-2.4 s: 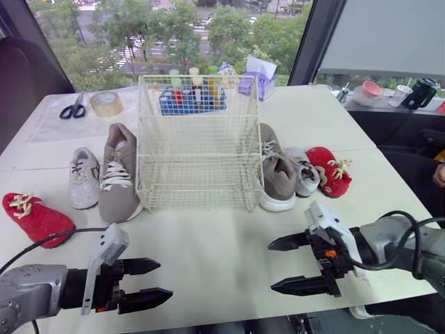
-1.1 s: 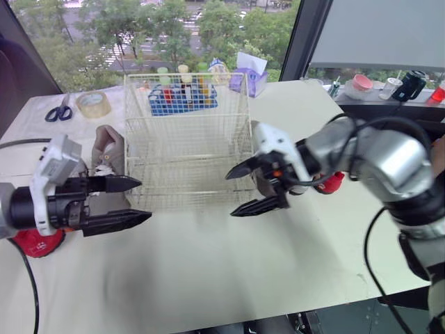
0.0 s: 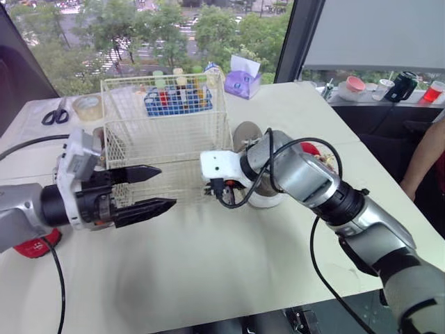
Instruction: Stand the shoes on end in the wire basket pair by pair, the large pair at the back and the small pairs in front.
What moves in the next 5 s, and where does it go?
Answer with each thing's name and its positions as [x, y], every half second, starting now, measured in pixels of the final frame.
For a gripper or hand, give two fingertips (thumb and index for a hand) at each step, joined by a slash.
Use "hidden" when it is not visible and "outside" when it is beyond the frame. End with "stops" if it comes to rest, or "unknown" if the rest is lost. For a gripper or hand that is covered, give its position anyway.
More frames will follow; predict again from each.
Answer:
cream wire basket: [169, 143] [172, 141] [177, 139] [177, 139] [176, 139] [175, 139] [177, 137] [177, 137] [177, 137] [180, 136] [181, 136]
large grey sneaker: [257, 166] [259, 166] [263, 166] [262, 166] [260, 166] [279, 130] [291, 51] [239, 21] [186, 32] [143, 12] [148, 3]
large grey sneaker: [103, 178] [106, 176] [109, 174] [109, 174] [108, 175] [107, 175] [108, 173] [108, 173] [106, 173] [109, 171] [111, 170]
small white sneaker: [284, 169] [287, 170] [293, 170] [292, 170] [291, 169] [300, 159] [312, 151] [304, 159] stops
small white sneaker: [67, 185] [71, 183] [74, 181] [75, 181] [74, 182] [73, 182] [74, 180] [73, 180] [72, 180] [75, 178] [76, 177]
small red shoe: [316, 166] [318, 167] [321, 169] [320, 169] [318, 168] [322, 165] [333, 162] stops
left gripper: [162, 171]/[177, 201] [164, 176]/[177, 204] [173, 192]/[188, 212] [168, 216]/[190, 232] [165, 224]/[192, 237] [172, 200]/[194, 214] [154, 123]/[162, 126] [118, 38]/[119, 26] [124, 34]/[132, 26] [110, 22]/[109, 11] [127, 19]/[127, 7]
right gripper: [207, 161]/[204, 193] [209, 158]/[209, 194] [230, 118]/[220, 158] [254, 145]/[240, 165] [270, 163]/[257, 169] [292, 132]/[285, 137] [314, 50]/[307, 56] [287, 8]/[281, 17] [268, 20]/[261, 38] [330, 6]/[313, 11] [293, 9]/[273, 8]
human hand: [414, 198]/[410, 204] [416, 199]/[412, 205] outside outside [418, 201]/[414, 206] [414, 192]/[409, 197] [413, 185]/[408, 191] [410, 186]/[405, 191] outside outside outside

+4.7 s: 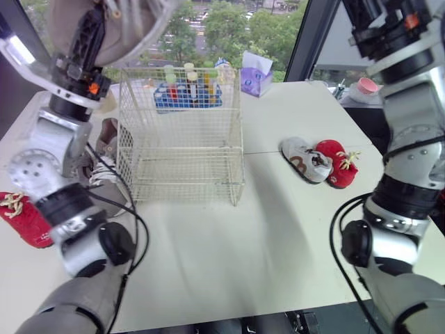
large grey sneaker: [125, 3] [163, 3] [202, 17] [217, 35] [218, 39] [219, 44] [216, 55] [203, 84] [216, 88] [219, 88] [223, 88]
left gripper: [104, 17]/[99, 6] [143, 21]/[145, 8] [167, 49]/[175, 39] [177, 63]/[187, 55] [168, 92]/[185, 92] [158, 122]/[182, 129] [151, 147]/[181, 159] [153, 149]/[183, 160] [122, 134]/[154, 141] [82, 121]/[105, 124] [124, 145]/[125, 151]
right gripper: [355, 0]/[334, 0] [252, 15]/[233, 13] [236, 0]/[226, 0] [243, 0]/[235, 0] [232, 18]/[226, 20] [222, 37]/[218, 41] [215, 51]/[210, 61] [231, 50]/[215, 78] [272, 66]/[259, 94] [273, 107]/[267, 145] [238, 147]/[239, 190]

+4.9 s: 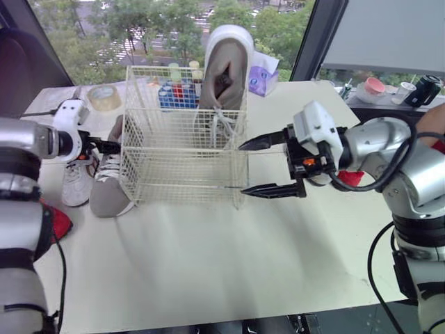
large grey sneaker: [115, 168] [116, 167] [115, 164] [84, 38] [133, 10] [154, 36] [162, 64] [157, 86] [153, 87] [156, 87] [157, 87]
left gripper: [124, 145]/[125, 150] [127, 148]/[127, 154] [121, 146]/[121, 151] [42, 46]/[44, 52] outside [134, 10]/[140, 8] [148, 58]/[153, 57] [114, 81]/[150, 89] [137, 161]/[159, 179] [164, 187]/[179, 211] [183, 186]/[198, 211]
right gripper: [238, 148]/[240, 191] [241, 144]/[236, 186] [241, 138]/[236, 179] [248, 125]/[240, 164] [256, 111]/[245, 148] [263, 108]/[250, 145] [261, 109]/[249, 146] [252, 118]/[242, 154] [219, 152]/[217, 189] [239, 138]/[234, 166] [272, 128]/[262, 147]

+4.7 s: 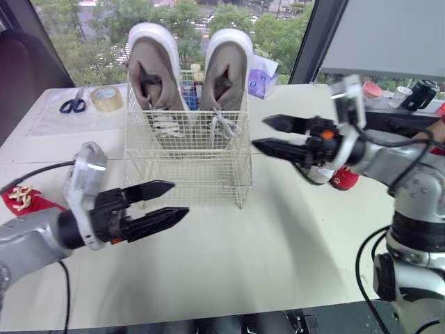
cream wire basket: [188, 138] [185, 139] [182, 140] [179, 141] [177, 140] [183, 140] [181, 139] [182, 139] [186, 139] stops
large grey sneaker: [225, 90] [221, 91] [218, 91] [214, 92] [212, 89] [219, 89] [217, 89] [218, 89] [221, 89] stops
large grey sneaker: [159, 86] [156, 87] [152, 89] [148, 90] [145, 88] [151, 86] [149, 86] [150, 86] [155, 86] [158, 85] [159, 85]
small white sneaker: [309, 162] [307, 160] [305, 159] [303, 157] [322, 80] [261, 3] [243, 14] hidden [163, 0] [196, 7] [241, 18]
small white sneaker: [83, 174] [81, 175] [79, 177] [76, 178] [72, 178] [77, 177] [75, 177] [76, 177] [78, 176] stops
small red shoe: [339, 166] [337, 164] [334, 162] [332, 160] [334, 158] [338, 161] [337, 161] [338, 161] [339, 162] stops
left gripper: [175, 184]/[189, 209] [188, 187]/[204, 212] [201, 191]/[219, 215] [214, 195]/[234, 219] [147, 117]/[154, 117] [141, 0]/[125, 0] [178, 9]/[180, 0] [146, 6]/[144, 0] [142, 0]/[136, 0] [179, 14]/[179, 10] [204, 43]/[213, 34]
right gripper: [262, 120]/[252, 142] [279, 134]/[269, 150] [296, 147]/[286, 158] [313, 160]/[304, 166] [332, 85]/[322, 94] [286, 0]/[278, 15] [274, 9]/[270, 36] [327, 6]/[296, 51] [336, 0]/[298, 22] [312, 0]/[286, 0] [303, 0]/[285, 1]

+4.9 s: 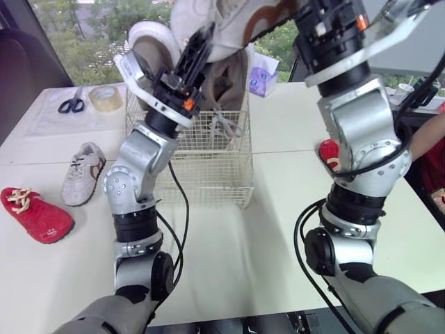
cream wire basket: [189, 139] [184, 139] [180, 139] [178, 139] [180, 138] [180, 138] [180, 138] [177, 139] [177, 139] [183, 138] [187, 138]
large grey sneaker: [225, 89] [220, 89] [215, 89] [213, 88] [216, 87] [217, 87] [217, 87] [214, 87] [214, 88] [220, 88] [224, 90]
large grey sneaker: [160, 85] [153, 85] [147, 85] [144, 85] [147, 84] [148, 84] [148, 84] [144, 85] [145, 85] [152, 83] [160, 86]
small white sneaker: [240, 15] [247, 30] [254, 45] [247, 82] [223, 137] [223, 138] [223, 138] [220, 139] [220, 139] [224, 138] [227, 138]
small white sneaker: [83, 174] [77, 176] [72, 179] [70, 179] [74, 177] [74, 177] [74, 177] [71, 180] [70, 164] [86, 128] [126, 108]
small red shoe: [342, 164] [339, 161] [335, 159] [334, 158] [337, 159] [337, 159] [337, 159] [335, 159] [335, 159] [339, 162] [340, 164]
left gripper: [207, 33]/[214, 23] [194, 80]/[207, 79] [180, 126]/[200, 135] [166, 161]/[190, 176] [148, 173]/[171, 189] [116, 160]/[132, 172] [84, 148]/[93, 156] [84, 157]/[90, 163] [79, 150]/[82, 155] [87, 116]/[90, 119] [121, 98]/[125, 96]
right gripper: [306, 0]/[286, 0] [293, 1]/[277, 3] [280, 3]/[268, 6] [251, 37]/[245, 47] [213, 108]/[215, 130] [233, 125]/[239, 157] [253, 141]/[263, 184] [253, 139]/[258, 183] [253, 135]/[253, 178] [251, 142]/[253, 182] [245, 156]/[252, 192]

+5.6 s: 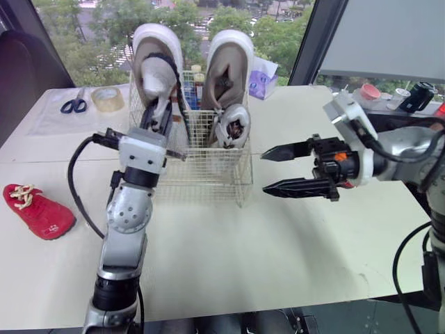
large grey sneaker: [225, 90] [224, 90] [225, 90] [225, 90] [221, 91] [217, 92] stops
large grey sneaker: [163, 86] [159, 86] [161, 86] [161, 86] [156, 88] [152, 90] stops
small white sneaker: [165, 108] [168, 129] [170, 138] [171, 138] [168, 139] [164, 140] stops
small red shoe: [342, 164] [341, 164] [342, 164] [343, 164] [339, 162] [335, 161] [335, 160] [334, 159] hidden [229, 15] [217, 21]
left gripper: [154, 102]/[170, 103] [162, 122]/[175, 123] [146, 134]/[182, 148] [174, 172]/[202, 193] [197, 198]/[220, 224] [201, 203]/[221, 231] [189, 196]/[210, 222] [162, 139]/[174, 154] [115, 14]/[101, 0] [163, 14]/[159, 0] [172, 15]/[177, 0]
right gripper: [260, 157]/[262, 189] [264, 157]/[265, 189] [265, 164]/[265, 194] [329, 141]/[311, 156] [363, 147]/[340, 152] [362, 158]/[343, 159] [353, 162]/[333, 164] [348, 166]/[325, 169] outside [254, 17]/[240, 37] [243, 24]/[229, 45]

